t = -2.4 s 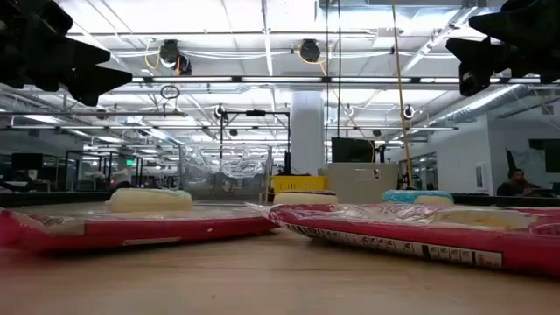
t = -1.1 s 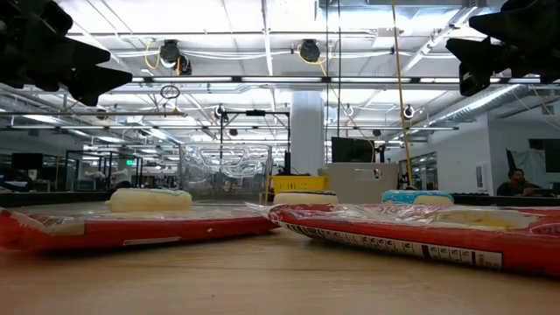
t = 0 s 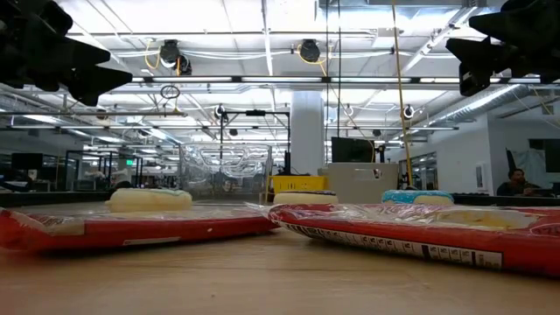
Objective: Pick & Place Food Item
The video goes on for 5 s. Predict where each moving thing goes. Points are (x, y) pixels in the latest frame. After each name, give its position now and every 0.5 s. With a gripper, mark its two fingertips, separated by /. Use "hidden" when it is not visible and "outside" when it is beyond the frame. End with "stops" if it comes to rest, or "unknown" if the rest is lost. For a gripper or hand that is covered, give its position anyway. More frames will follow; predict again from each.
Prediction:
blue frosted donut: (417, 200) (417, 200) (417, 200) (417, 200) (417, 200) (417, 200) (416, 200) (381, 181) (335, 133) (301, 92) (294, 128)
robot's right gripper: (468, 47)/(447, 64) (468, 47)/(447, 63) (469, 17)/(448, 39) (440, 10)/(425, 39) (370, 73)/(371, 86) (412, 180)/(416, 178) (418, 204)/(420, 201) (383, 187)/(387, 188) (321, 117)/(322, 119) (308, 85)/(309, 86) (294, 120)/(296, 121)

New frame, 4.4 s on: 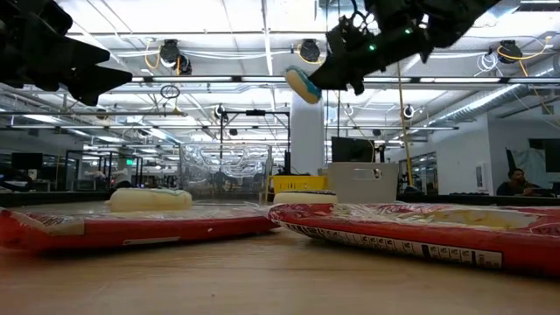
blue frosted donut: (303, 85) (295, 121) (289, 150) (295, 155) (295, 163) (294, 166) (293, 165) (291, 169) (294, 186) stops
robot's right gripper: (307, 84)/(309, 86) (294, 112)/(296, 113) (296, 146)/(298, 146) (300, 150)/(302, 150) (301, 156)/(303, 156) (300, 160)/(302, 160) (299, 160)/(303, 160) (300, 164)/(308, 163) (301, 166)/(310, 165) (293, 163)/(301, 163) (285, 135)/(292, 136)

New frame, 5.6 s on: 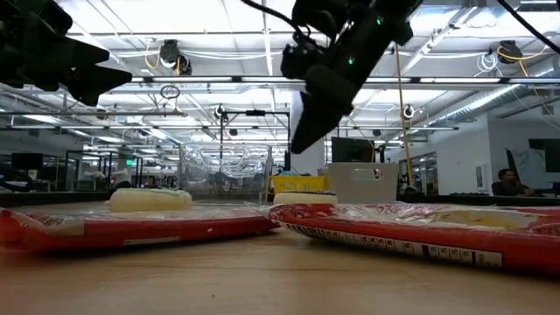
robot's right gripper: (300, 152)/(304, 153) (305, 183)/(310, 182) (309, 190)/(312, 190) (310, 191)/(313, 191) (314, 194)/(316, 194) (314, 193)/(317, 194) (304, 171)/(311, 174) (309, 196)/(313, 197) (309, 196)/(311, 196) (310, 196)/(311, 196) (300, 183)/(301, 183)

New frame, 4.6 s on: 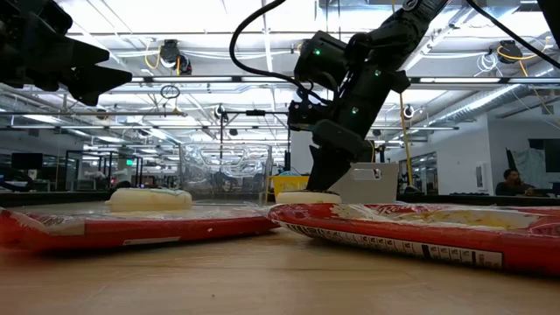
chocolate frosted donut: (308, 200) (303, 188) (300, 176) (298, 153) (292, 134) (291, 129) (290, 151) (294, 165) (296, 171) stops
robot's right gripper: (309, 196)/(310, 196) (302, 181)/(303, 181) (300, 170)/(301, 171) (301, 147)/(302, 147) (295, 128)/(296, 129) (296, 125)/(297, 124) (295, 144)/(297, 143) (298, 161)/(300, 160) (302, 165)/(304, 164) stops

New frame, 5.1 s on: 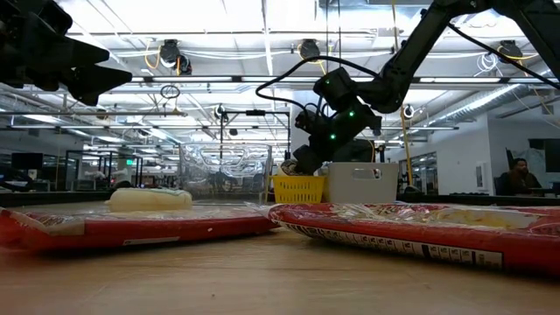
robot's right gripper: (299, 167)/(301, 166) (298, 168)/(302, 165) (297, 169)/(304, 164) (301, 172)/(306, 167) (298, 169)/(304, 163) (302, 169)/(311, 162) (304, 168)/(312, 161) (300, 166)/(309, 162) (300, 167)/(308, 163) (313, 136)/(323, 137) (355, 121)/(360, 125)

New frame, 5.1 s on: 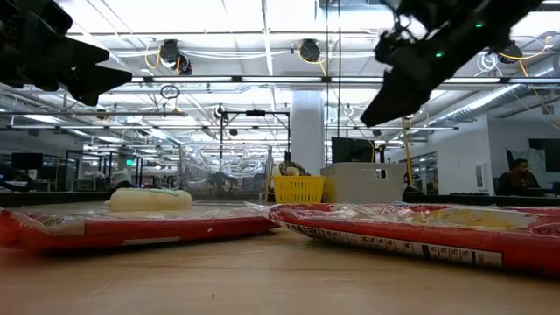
white drizzled donut: (150, 202) (150, 202) (150, 202) (150, 202) (150, 202) (150, 202) (150, 202) (151, 202) (213, 144) (232, 117) (252, 90)
robot's left gripper: (131, 77)/(107, 57) (132, 59)/(108, 32) (132, 48)/(110, 9) (140, 72)/(127, 34) (143, 125)/(137, 94) (144, 189)/(154, 178) (133, 219)/(146, 215) (151, 210)/(154, 208) (215, 141)/(216, 139) (252, 77)/(253, 77) (255, 77)/(256, 78)
robot's right gripper: (362, 116)/(366, 121) (371, 90)/(368, 99) (372, 89)/(369, 98) (373, 91)/(369, 99) (375, 96)/(371, 102) (374, 93)/(370, 100) (374, 93)/(370, 101) (374, 93)/(370, 101) (370, 85)/(366, 94) (341, 71)/(341, 84) (298, 62)/(300, 83)

